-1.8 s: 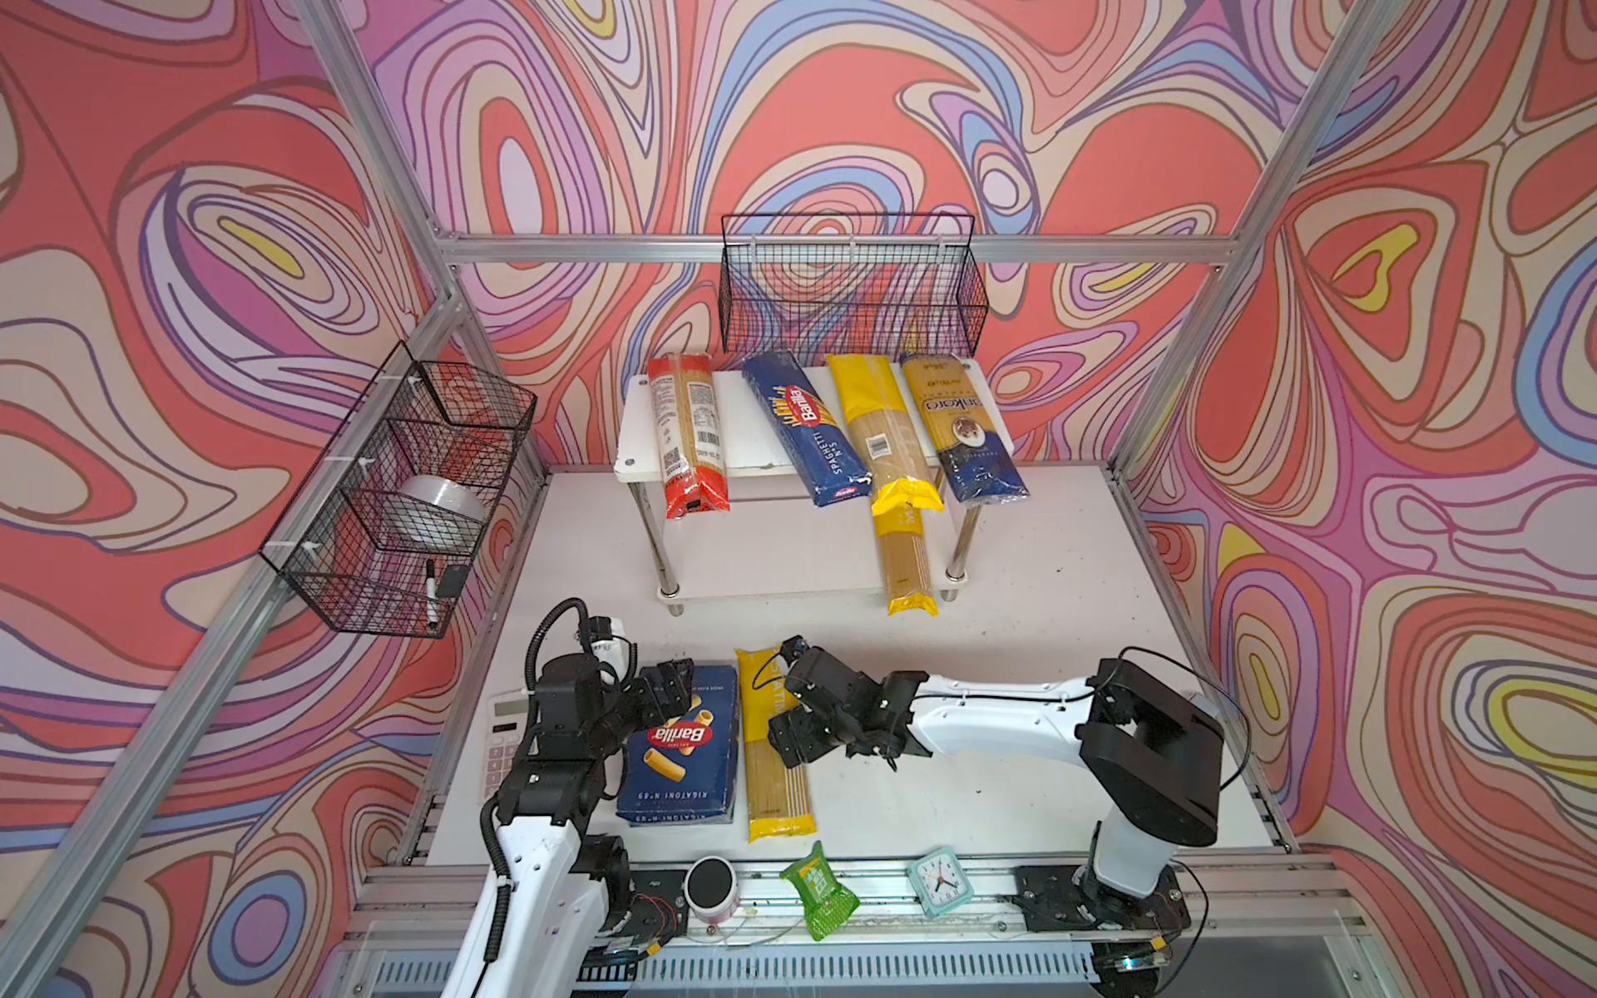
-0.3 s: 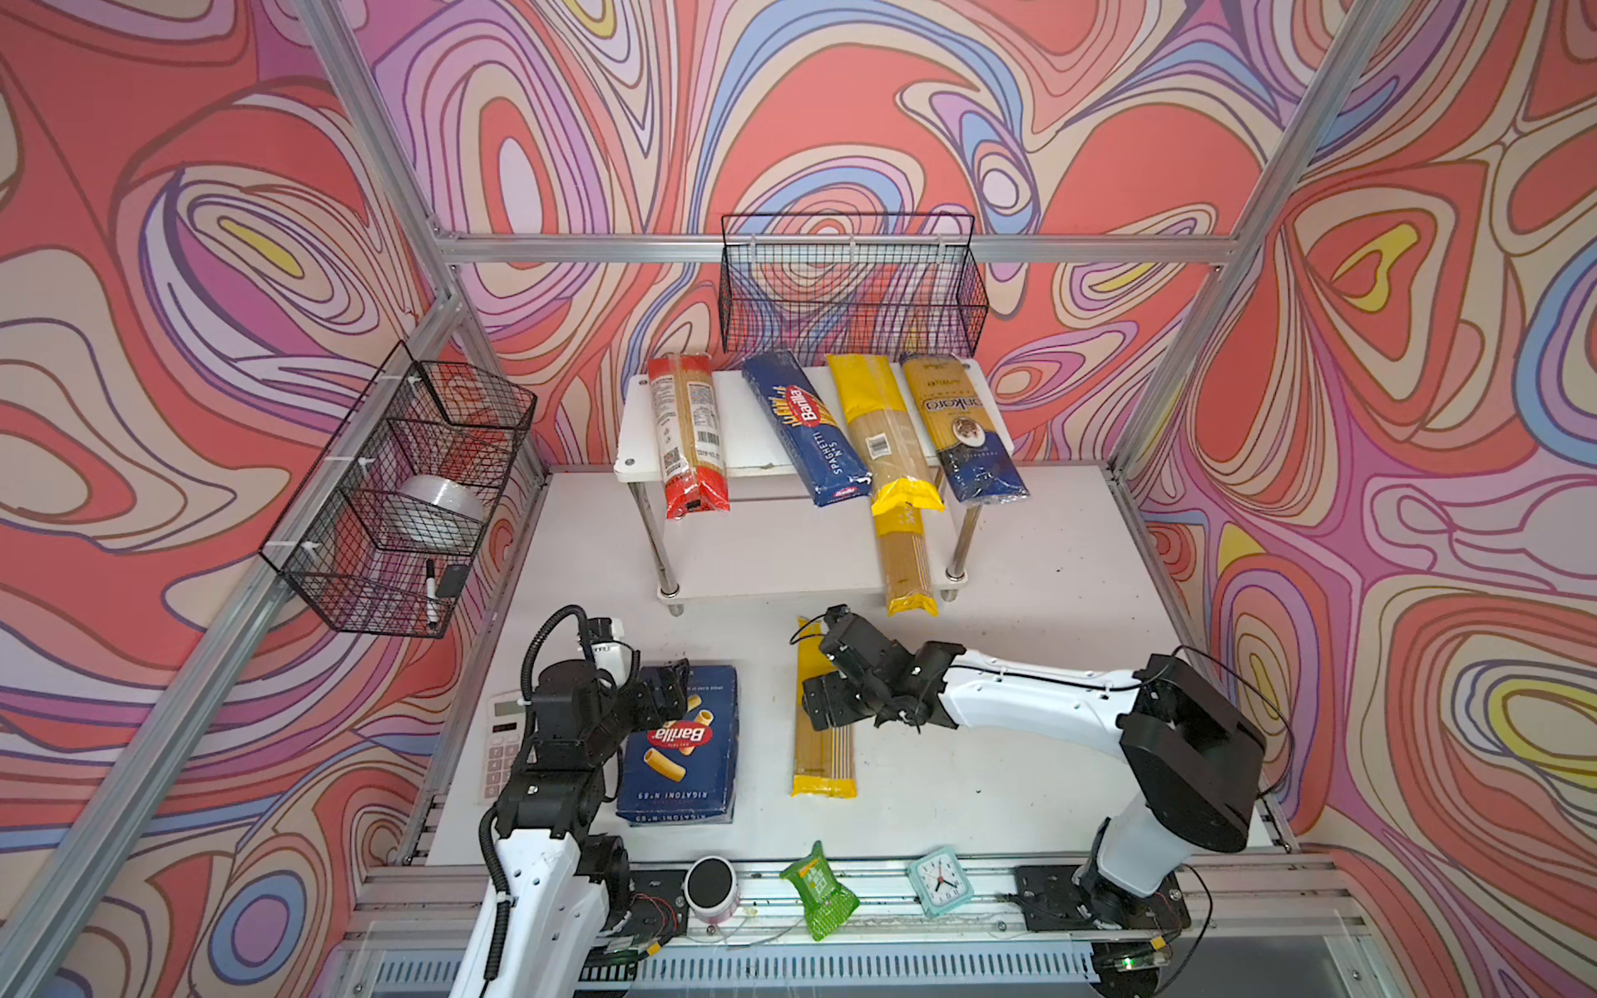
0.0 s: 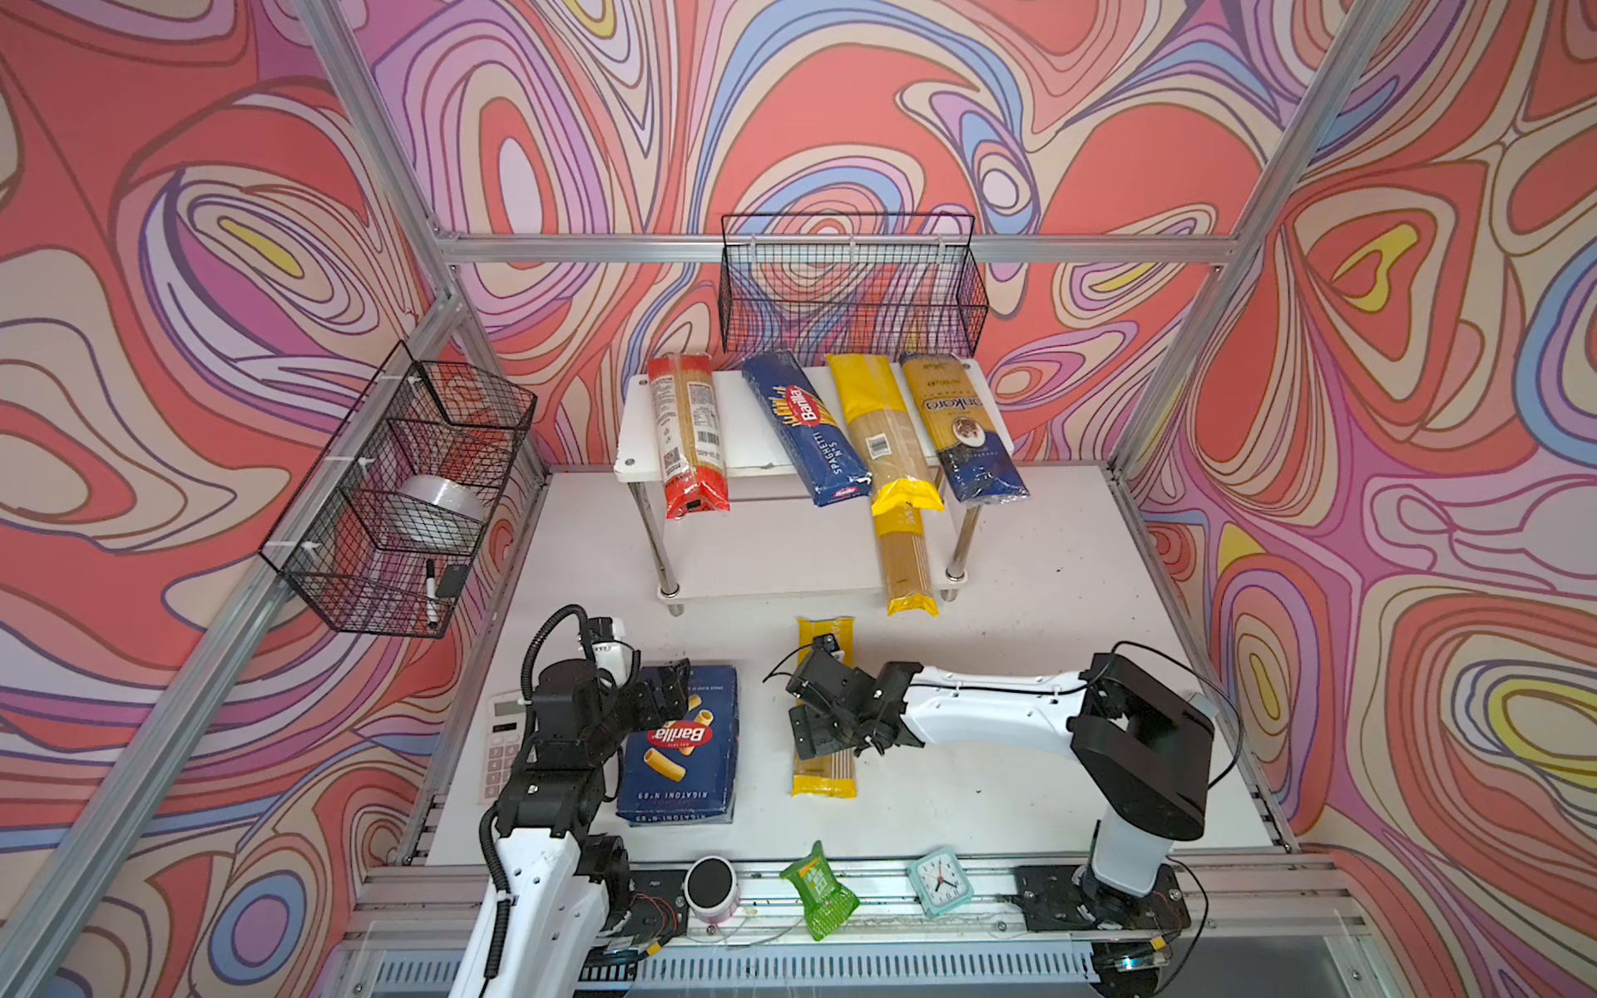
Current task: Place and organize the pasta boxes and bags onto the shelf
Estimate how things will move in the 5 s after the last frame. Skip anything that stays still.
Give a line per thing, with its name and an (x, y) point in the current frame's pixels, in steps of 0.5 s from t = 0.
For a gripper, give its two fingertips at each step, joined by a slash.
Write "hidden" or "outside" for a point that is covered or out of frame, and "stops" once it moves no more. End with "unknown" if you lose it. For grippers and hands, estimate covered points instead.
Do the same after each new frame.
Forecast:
robot's left gripper: (626, 672)/(686, 664) (628, 670)/(688, 663) (628, 670)/(688, 663) (628, 671)/(688, 663) (628, 671)/(688, 664) (628, 671)/(688, 664) (628, 671)/(688, 664) (628, 671)/(688, 664) (628, 670)/(688, 663) (639, 672)/(696, 667) (670, 665)/(720, 669)
robot's right gripper: (800, 733)/(855, 715) (795, 732)/(850, 718) (819, 749)/(870, 728) (805, 744)/(856, 722) (816, 740)/(859, 723) (825, 736)/(853, 726) (827, 733)/(852, 724) (825, 712)/(846, 705) (829, 713)/(846, 708) (816, 731)/(863, 716) (811, 743)/(865, 722)

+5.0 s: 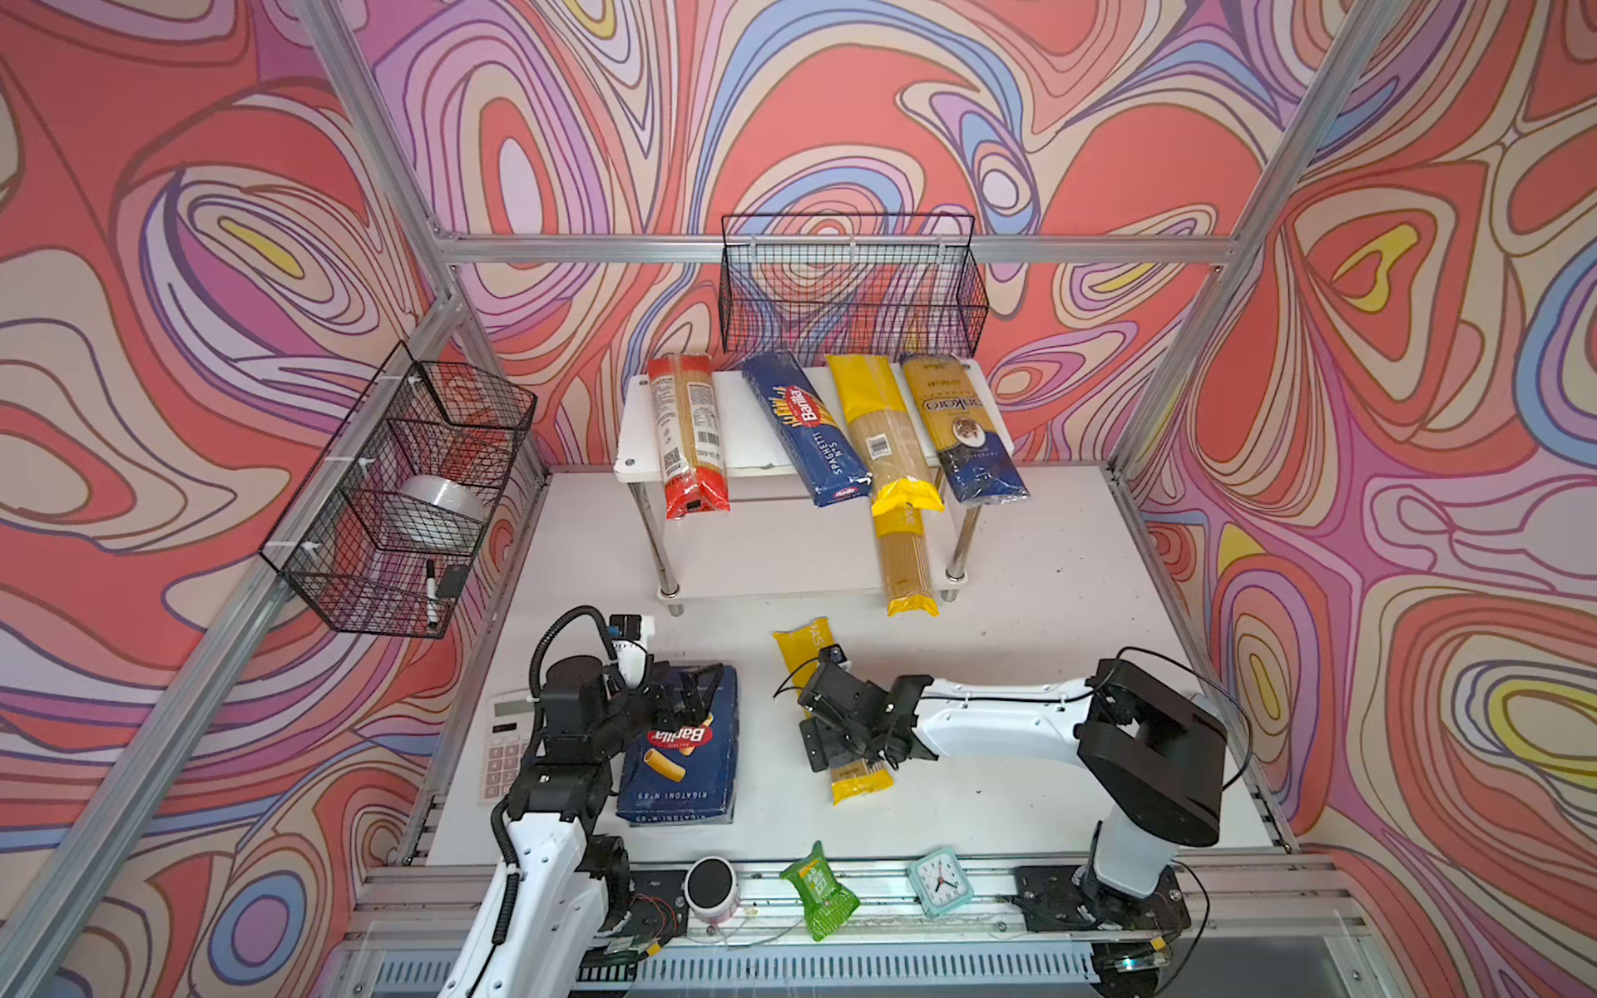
yellow spaghetti bag: (833, 709) (833, 709) (826, 701) (829, 696) (840, 669) (843, 634) (834, 598) (838, 566) (846, 549) (848, 537) (848, 529)
robot's right gripper: (811, 743)/(865, 722) (815, 736)/(857, 720) (824, 727)/(840, 722) (823, 724)/(837, 719) (837, 689)/(851, 685) (835, 653)/(849, 650) (830, 619)/(844, 616) (833, 587)/(847, 585) (841, 574)/(854, 573) (840, 555)/(852, 554) (838, 549)/(864, 550)

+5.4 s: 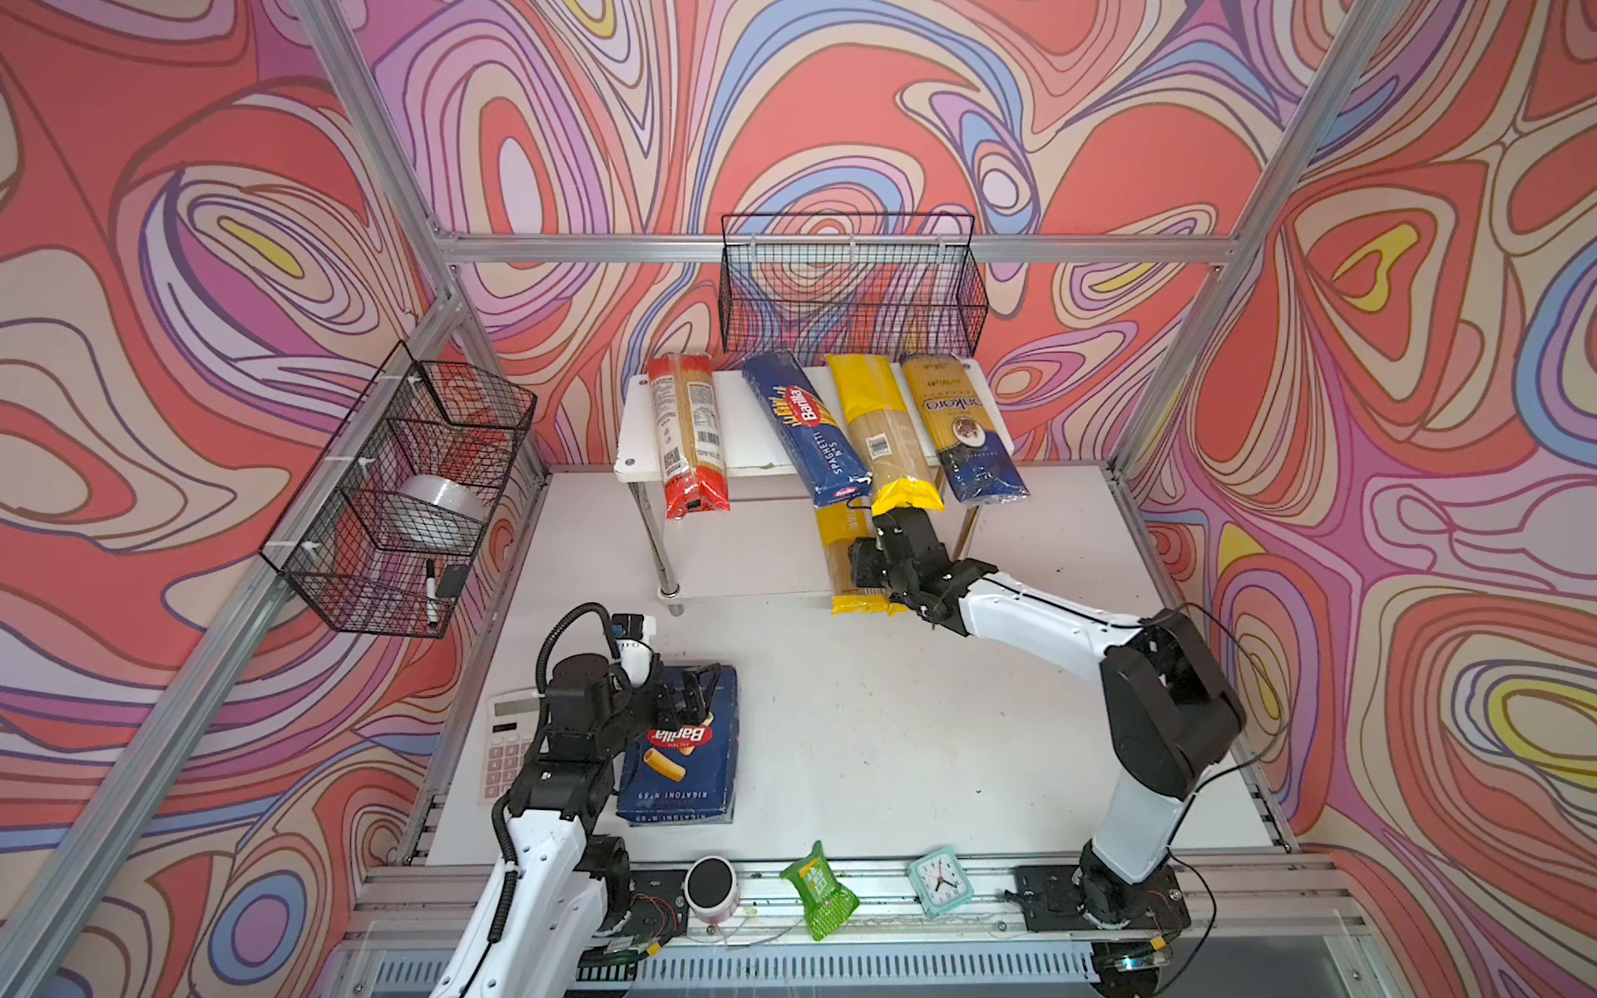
robot's left gripper: (664, 665)/(718, 669) (662, 665)/(716, 668) (660, 666)/(714, 667) (657, 666)/(713, 667) (651, 664)/(707, 663) (635, 670)/(694, 662) (620, 694)/(678, 670) (621, 698)/(678, 672) (627, 711)/(684, 685) (642, 703)/(697, 681) (663, 684)/(714, 668)
robot's right gripper: (852, 549)/(875, 550) (869, 588)/(878, 588) (851, 599)/(857, 598) (847, 621)/(851, 621) (843, 622)/(847, 621) (830, 621)/(838, 619) (826, 625)/(849, 616) (785, 701)/(806, 686) (745, 726)/(765, 709) (729, 727)/(749, 712) (728, 725)/(748, 712)

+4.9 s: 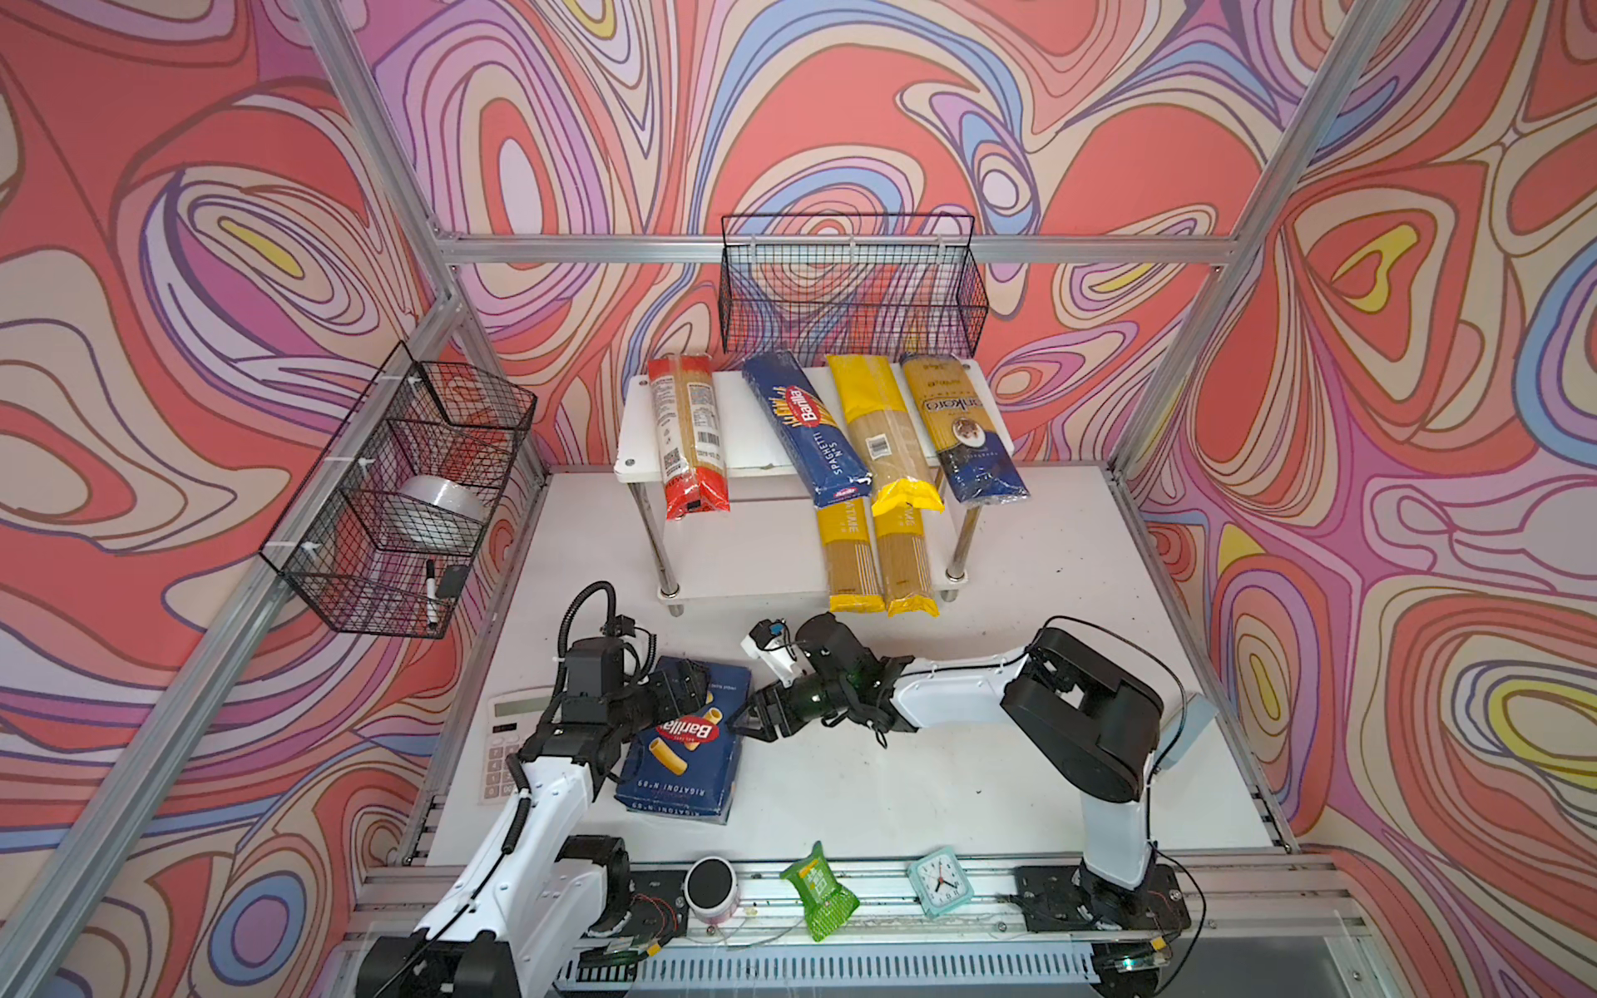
blue Barilla pasta box: (686, 739) (722, 729) (744, 722) (745, 721) (746, 721) (746, 721) (750, 719) (767, 715) stops
robot's left gripper: (657, 691)/(710, 672) (701, 660)/(752, 655) (720, 653)/(774, 652) (669, 686)/(729, 675) (658, 740)/(712, 713) (668, 752)/(719, 721) (672, 756)/(722, 724) (686, 736)/(736, 707) (691, 710)/(743, 686) (687, 739)/(736, 713) (705, 735)/(751, 711)
robot's right gripper: (726, 727)/(747, 713) (752, 730)/(775, 717) (791, 736)/(816, 720) (781, 763)/(803, 742) (775, 759)/(797, 734) (796, 700)/(823, 675) (782, 683)/(808, 660) (799, 707)/(825, 685) (828, 726)/(856, 708) (816, 721)/(843, 704) (814, 719)/(840, 702)

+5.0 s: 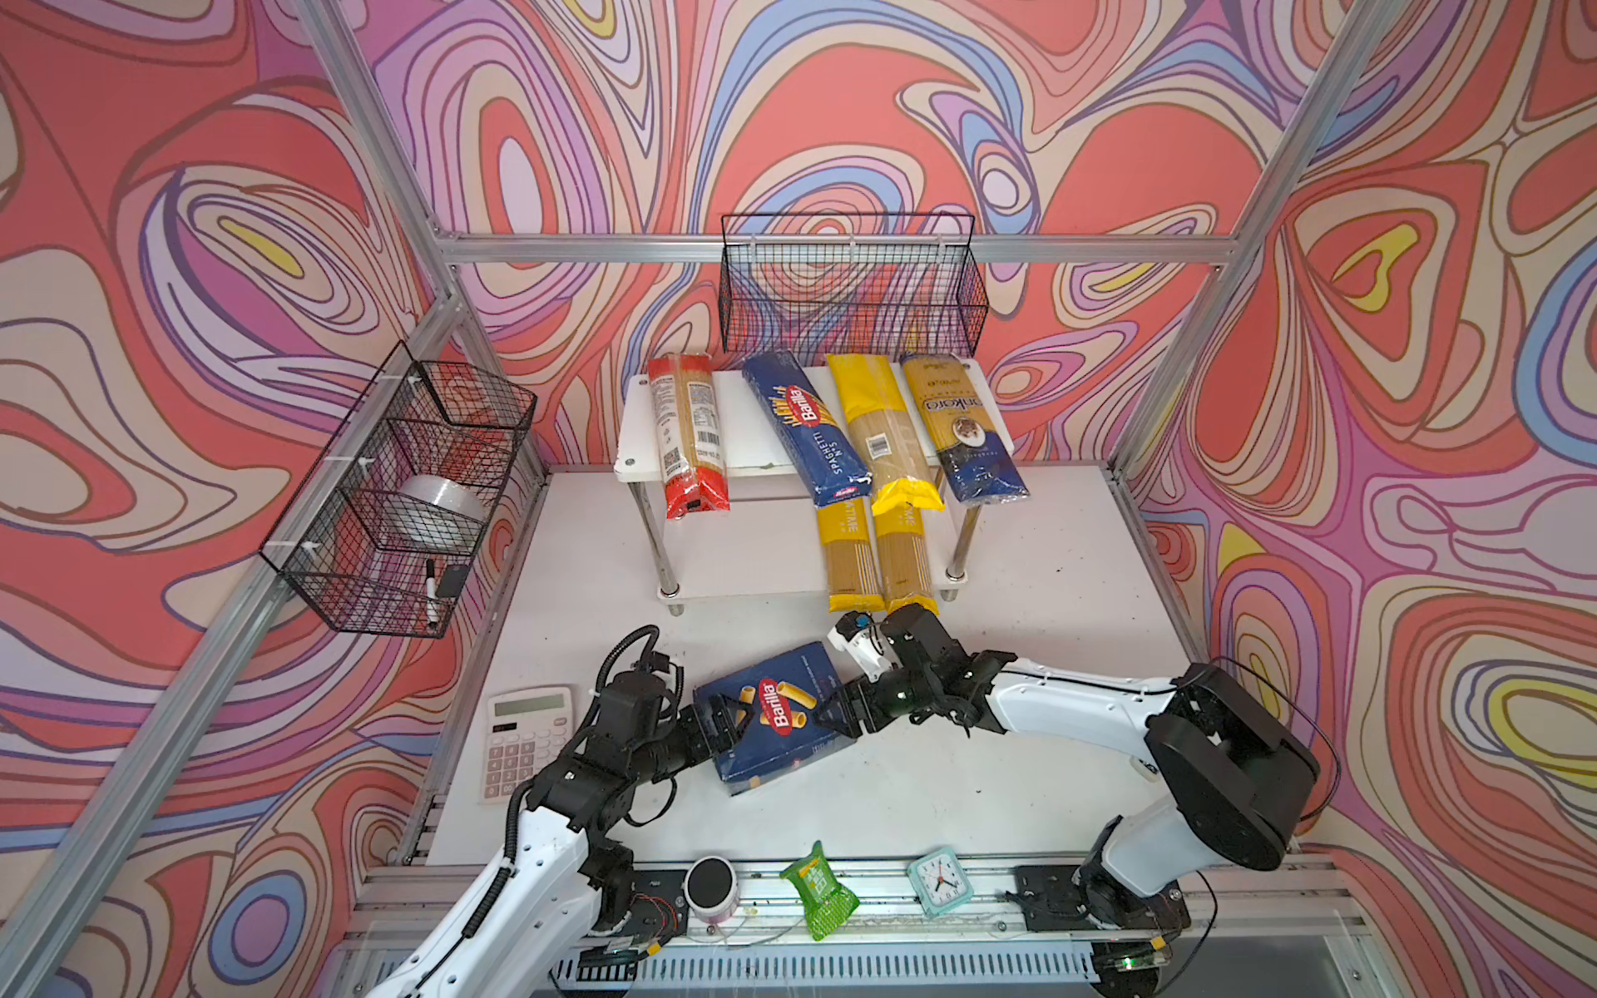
blue Barilla pasta box: (776, 714) (776, 714) (774, 709) (769, 686) (765, 656) (760, 639) (754, 614) (753, 591) (754, 571) (759, 556) (748, 567)
robot's left gripper: (705, 735)/(751, 711) (708, 733)/(754, 709) (709, 717)/(757, 695) (707, 705)/(757, 682) (704, 660)/(755, 640) (699, 646)/(751, 627) (697, 634)/(749, 614) (691, 599)/(741, 576) (696, 573)/(743, 550) (703, 535)/(748, 518) (685, 555)/(736, 537)
robot's right gripper: (814, 719)/(840, 702) (810, 718)/(837, 704) (803, 703)/(830, 692) (793, 670)/(819, 658) (793, 653)/(820, 641) (785, 637)/(814, 626) (774, 589)/(802, 578) (774, 574)/(800, 564) (781, 556)/(806, 551) stops

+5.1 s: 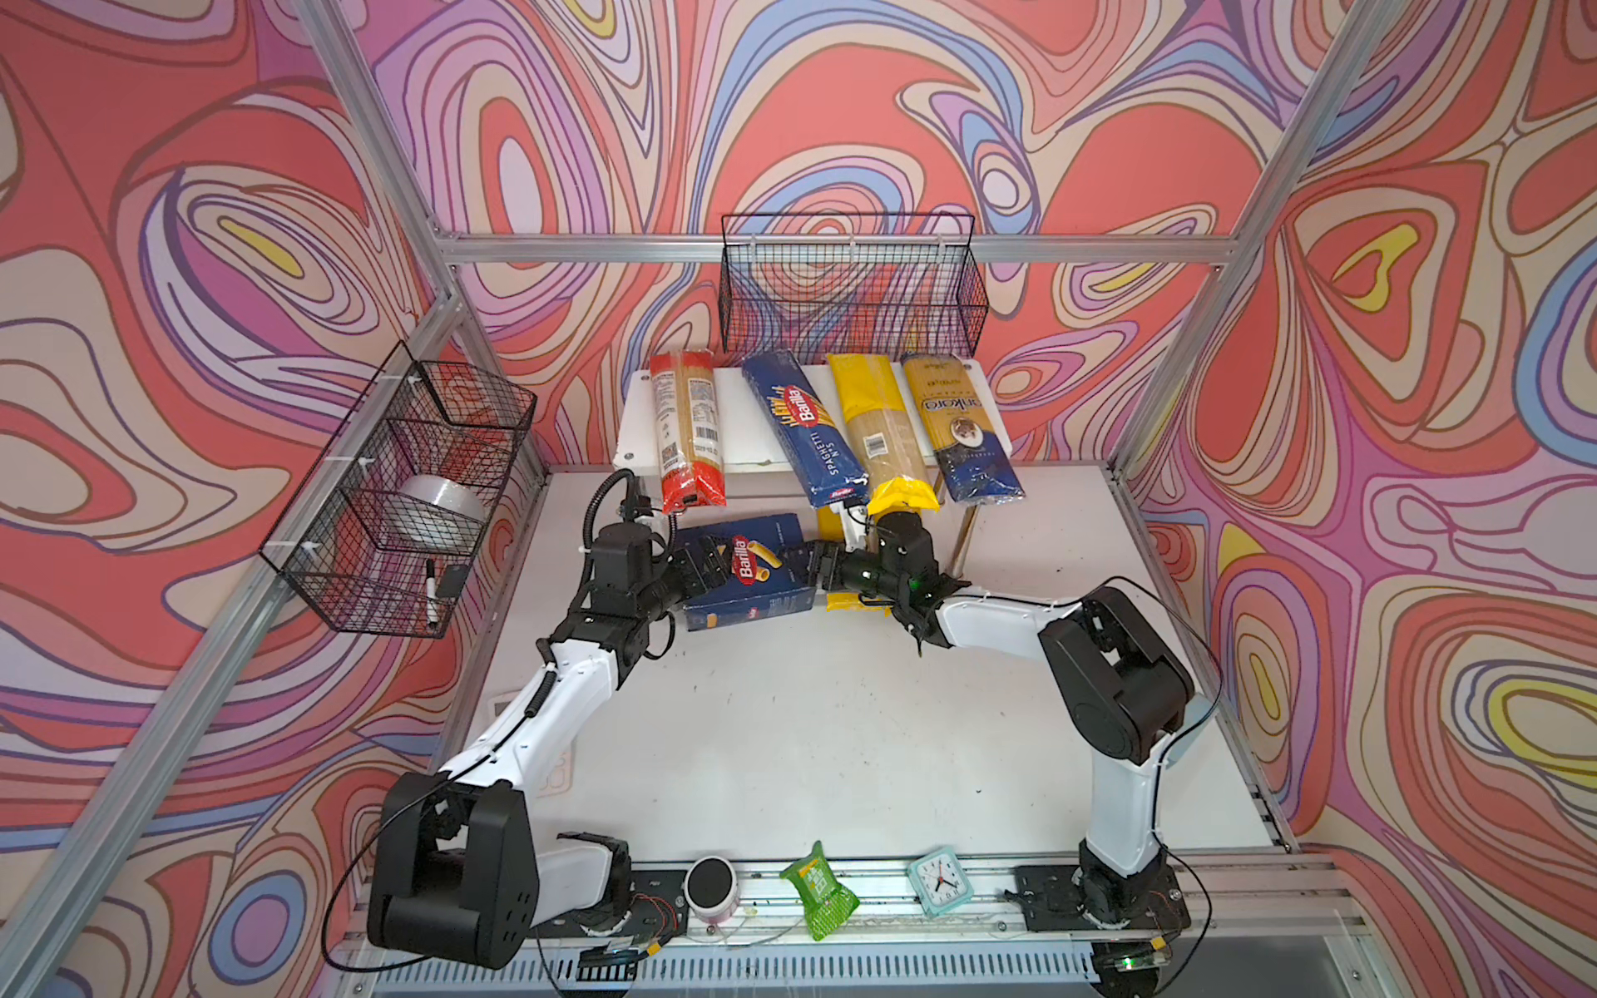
blue Barilla pasta box: (746, 569) (746, 556) (751, 561) (754, 561) (754, 561) (754, 561) (754, 561) (751, 556) (746, 536) stops
robot's left gripper: (682, 562)/(733, 543) (682, 564)/(729, 543) (689, 556)/(734, 535) (693, 547)/(737, 527) (693, 547)/(738, 528) (678, 577)/(727, 558) (652, 655)/(705, 632) (642, 683)/(697, 658) (630, 685)/(687, 660) (623, 690)/(682, 665) (596, 668)/(660, 646)
robot's right gripper: (776, 553)/(798, 551) (770, 529)/(792, 526) (779, 538)/(807, 537) (789, 534)/(821, 532) (807, 583)/(830, 577) (764, 630)/(777, 622) (737, 625)/(745, 619) (716, 610)/(723, 604) (708, 587)/(716, 582) (704, 574)/(712, 570) (785, 610)/(798, 604)

